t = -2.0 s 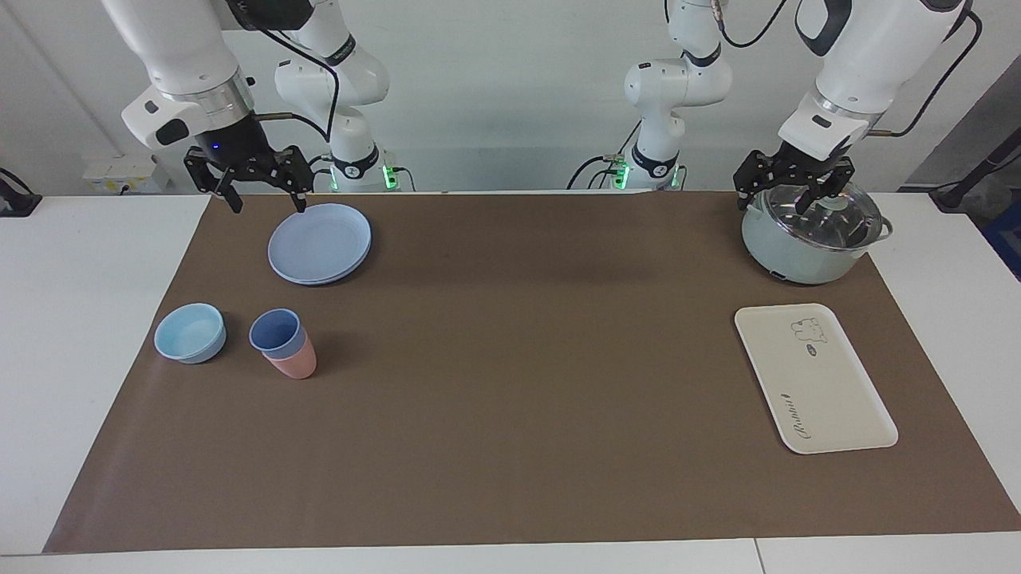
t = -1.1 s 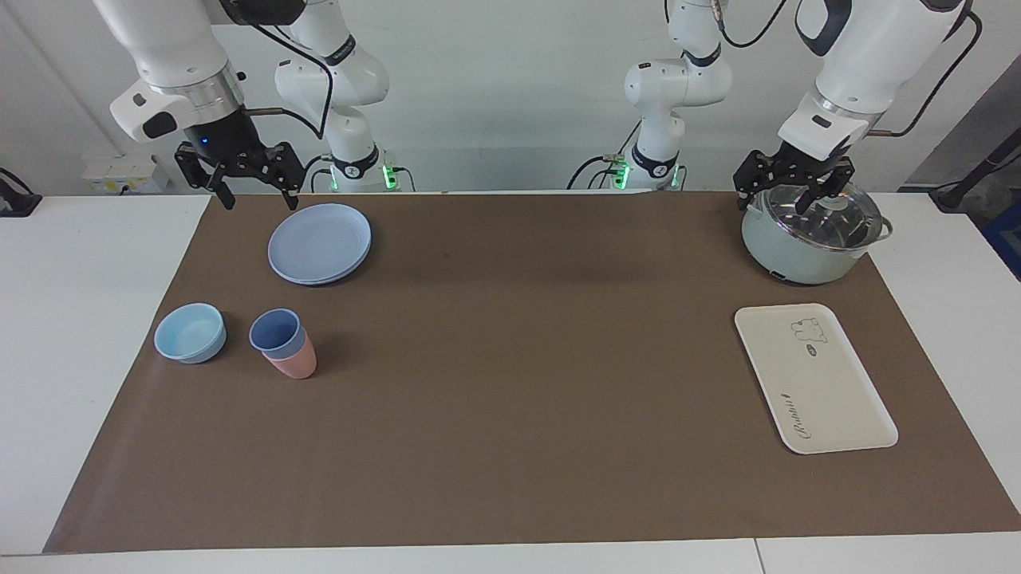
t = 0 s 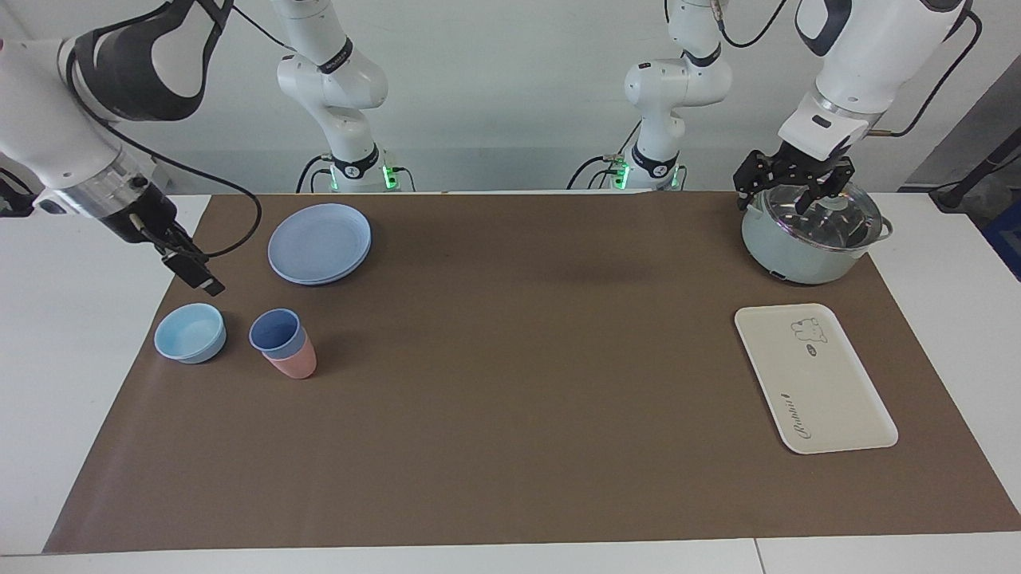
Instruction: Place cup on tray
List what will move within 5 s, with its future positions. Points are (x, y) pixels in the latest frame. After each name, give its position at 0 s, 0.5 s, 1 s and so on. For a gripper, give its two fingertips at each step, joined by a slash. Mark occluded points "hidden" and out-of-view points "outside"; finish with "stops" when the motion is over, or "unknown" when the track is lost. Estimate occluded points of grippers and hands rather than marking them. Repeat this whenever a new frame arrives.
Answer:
blue cup: (282, 341) (282, 341) (282, 341) (282, 341) (282, 341) (286, 336) (308, 317) (364, 291) (430, 261) (485, 244) (506, 240)
pink cup: (289, 352) (289, 352) (289, 352) (289, 352) (289, 352) (293, 348) (314, 331) (368, 309) (429, 282) (482, 267) (501, 265)
robot's left gripper: (744, 205)/(798, 208) (744, 205)/(798, 208) (744, 205)/(798, 208) (744, 205)/(798, 208) (744, 205)/(798, 208) (744, 205)/(798, 208) (744, 205)/(798, 208) (744, 205)/(798, 208) (742, 205)/(796, 208) (639, 227)/(682, 221) (566, 216)/(600, 212)
robot's right gripper: (204, 264)/(219, 291) (219, 309)/(224, 342) (237, 344)/(241, 379) (257, 350)/(261, 386) (281, 346)/(282, 382) (300, 340)/(301, 375) (314, 328)/(318, 358) (372, 298)/(377, 331) (429, 274)/(436, 308) (480, 261)/(485, 294) (499, 258)/(504, 291)

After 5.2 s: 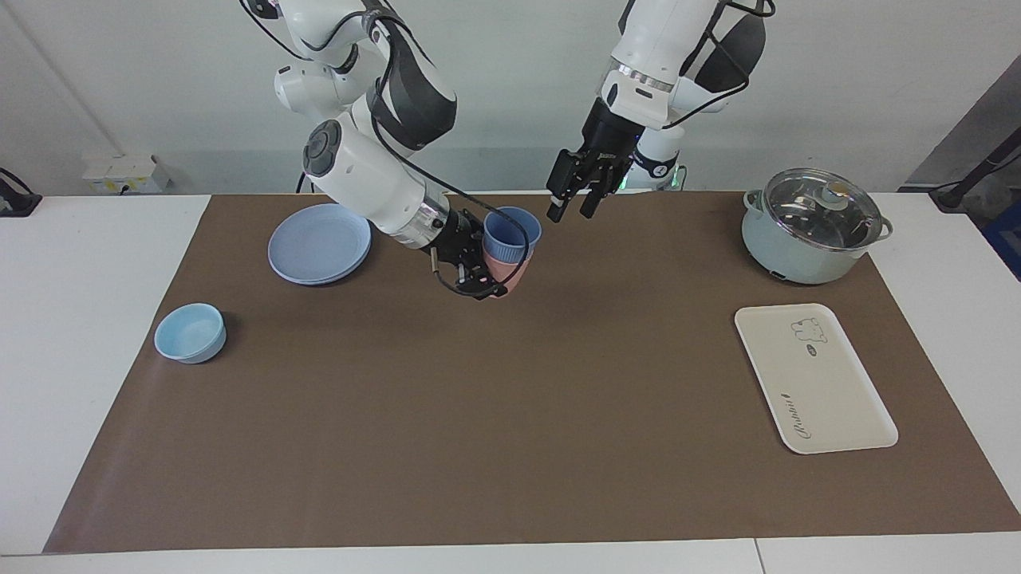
blue cup: (509, 239) (509, 241) (510, 238) (528, 228) (601, 239) (726, 281) (812, 332) (823, 352) stops
pink cup: (504, 265) (504, 268) (502, 270) (497, 272) (454, 290) (383, 317) (326, 333) (301, 342) (286, 350) (276, 356) (274, 359)
robot's left gripper: (554, 218)/(584, 215) (525, 229)/(554, 227) (526, 242)/(530, 242) (542, 224)/(544, 224) (613, 229)/(615, 228) (756, 272)/(758, 271) (841, 334)/(842, 334) (835, 351)/(841, 350) (809, 336)/(851, 334) (760, 300)/(815, 304) (701, 281)/(753, 279)
robot's right gripper: (499, 259)/(503, 292) (499, 260)/(503, 293) (497, 264)/(500, 297) (495, 266)/(497, 299) (455, 286)/(452, 321) (385, 316)/(375, 351) (338, 327)/(330, 361) (308, 339)/(299, 371) (301, 349)/(291, 381) (291, 350)/(277, 386) (262, 351)/(248, 390)

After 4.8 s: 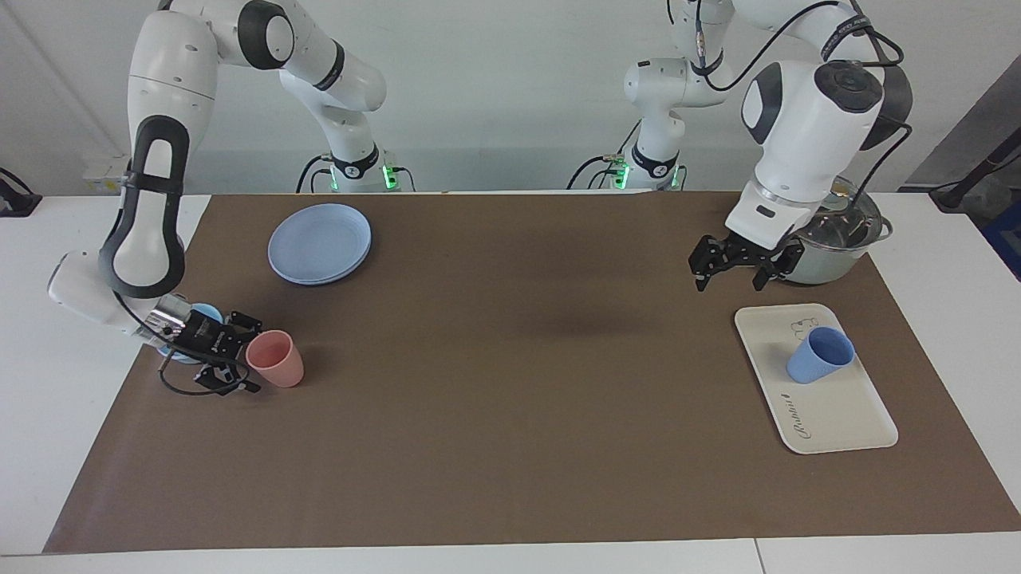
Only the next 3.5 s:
robot's left gripper: (704, 286)/(757, 286) (720, 240)/(774, 239) (738, 213)/(792, 215) (754, 214)/(808, 216) (759, 205)/(814, 207) stops
robot's right gripper: (275, 350)/(260, 389) (231, 337)/(231, 371) (219, 299)/(247, 323) (288, 258)/(337, 263) (274, 237)/(330, 240) (243, 213)/(301, 217) stops

